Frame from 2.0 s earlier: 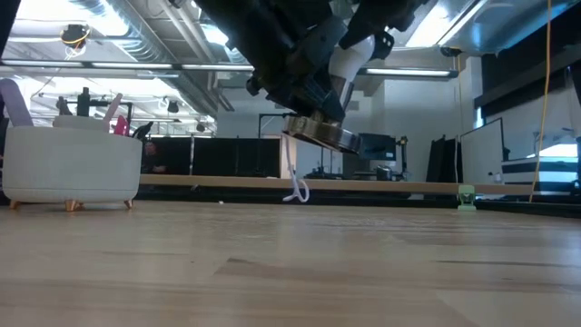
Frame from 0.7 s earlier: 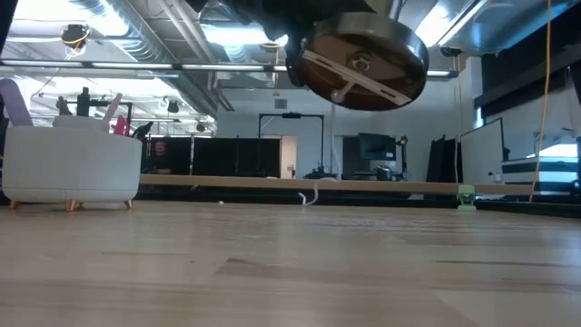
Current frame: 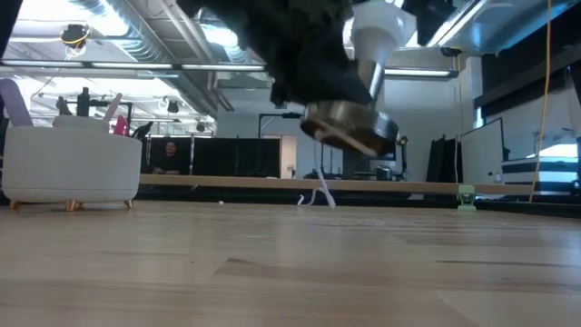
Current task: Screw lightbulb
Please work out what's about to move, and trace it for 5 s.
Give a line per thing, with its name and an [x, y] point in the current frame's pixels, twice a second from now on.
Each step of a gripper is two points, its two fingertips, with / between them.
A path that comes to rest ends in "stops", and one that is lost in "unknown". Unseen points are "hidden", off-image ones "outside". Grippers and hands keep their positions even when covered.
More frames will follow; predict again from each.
metal lamp socket base: [351, 112] [364, 152] [375, 185] [376, 190] [382, 190] [395, 191] [400, 191] [376, 181] [364, 168] [365, 168] [376, 165]
white lightbulb: [376, 36] [384, 77] [387, 109] [375, 109] [381, 108] [393, 109] [398, 109] [382, 105] [375, 97] [377, 97] [392, 84]
robot's left gripper: [356, 119]/[368, 108] [367, 195]/[382, 193] [363, 201]/[385, 195] [326, 181]/[342, 174] [362, 188]/[382, 177] [383, 200]/[405, 197] [394, 201]/[409, 201] [368, 188]/[380, 185] [363, 169]/[377, 165] [359, 173]/[373, 170] [371, 174]/[381, 170]
robot's right gripper: outside/[423, 44] [495, 112]/[449, 122] [478, 90]/[442, 105] [479, 91]/[443, 106] [470, 100]/[434, 117] [462, 95]/[429, 113] [463, 94]/[429, 113] [458, 76]/[423, 104] [373, 65]/[372, 95] [364, 79]/[368, 102] [395, 67]/[372, 84]

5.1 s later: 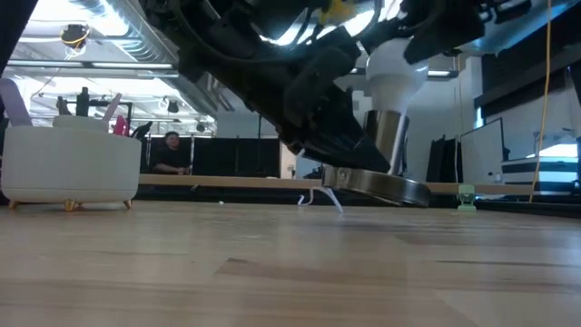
metal lamp socket base: [379, 163] [389, 148] [382, 159] [376, 169] [366, 173] [355, 176] [355, 173] [358, 170] [356, 177] [355, 184] [356, 180]
white lightbulb: [396, 80] [414, 53] [406, 69] [397, 83] [388, 92] [378, 101] [378, 99] [383, 94] [381, 98] [379, 102] [383, 99]
robot's left gripper: [374, 172]/[382, 169] [382, 165]/[387, 160] [380, 170]/[386, 165] [371, 176]/[381, 171] [348, 183]/[361, 182] [348, 183]/[361, 182] [352, 182]/[364, 181] [353, 180]/[364, 180] [356, 182]/[365, 183] [351, 189]/[359, 191] [353, 179]/[363, 181]
robot's right gripper: [405, 62]/[374, 76] [434, 30]/[384, 30] [424, 26]/[367, 49] [442, 3]/[414, 56] [374, 62]/[381, 93] [361, 95]/[367, 117] [369, 91]/[361, 102] [384, 85]/[354, 86] [397, 90]/[358, 76] [392, 60]/[343, 56] [452, 64]/[418, 93]

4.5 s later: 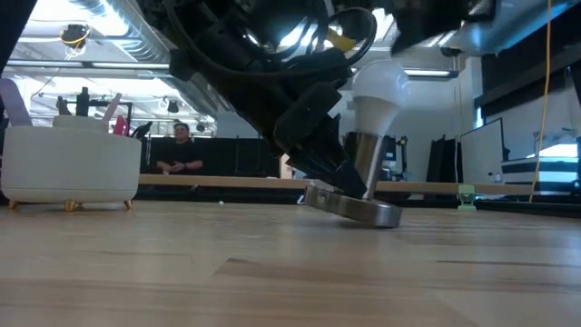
metal lamp socket base: [355, 184] [356, 180] [355, 176] [341, 172] [333, 170] [331, 171] [332, 170] [341, 162] [349, 139] [358, 121] [359, 123]
white lightbulb: [379, 102] [383, 99] [385, 99] [371, 101] [362, 103] [362, 105] [365, 103] [373, 90] [395, 48] [401, 21] [431, 107]
robot's left gripper: [351, 189]/[359, 191] [353, 179]/[363, 181] [350, 180]/[362, 181] [347, 175]/[359, 177] [329, 172]/[342, 177] [329, 172]/[341, 177] [327, 173]/[340, 178] [330, 173]/[342, 178] [360, 138]/[361, 123] [356, 133]/[355, 112] [360, 131]/[359, 110]
robot's right gripper: [392, 60]/[343, 56] [452, 64]/[418, 93] [420, 67]/[409, 98] [393, 60]/[404, 99] [369, 76]/[384, 107] [354, 79]/[369, 112] [349, 100]/[367, 127] [356, 101]/[362, 119] [402, 38]/[365, 57] [416, 40]/[361, 39] [416, 42]/[354, 51]

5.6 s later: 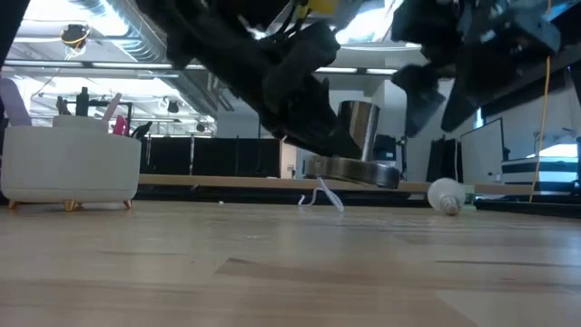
metal lamp socket base: [354, 149] [344, 188] stops
robot's left gripper: [349, 159]/[356, 156] [341, 194]/[347, 198] [322, 159]/[331, 159] [256, 42]/[254, 34] [200, 16]/[200, 15] [191, 10]/[191, 9] [164, 29]/[164, 28] [154, 43]/[154, 43] [151, 56]/[151, 56] [149, 56]/[149, 56] [146, 80]/[145, 80]
robot's right gripper: [443, 128]/[409, 134] [427, 152]/[403, 156] [426, 140]/[402, 148] [424, 72]/[411, 85] [453, 39]/[453, 40] [467, 53]/[466, 55] [464, 50]/[463, 52] [470, 32]/[468, 34] [468, 74]/[467, 76] [468, 82]/[466, 84] [470, 83]/[468, 85]

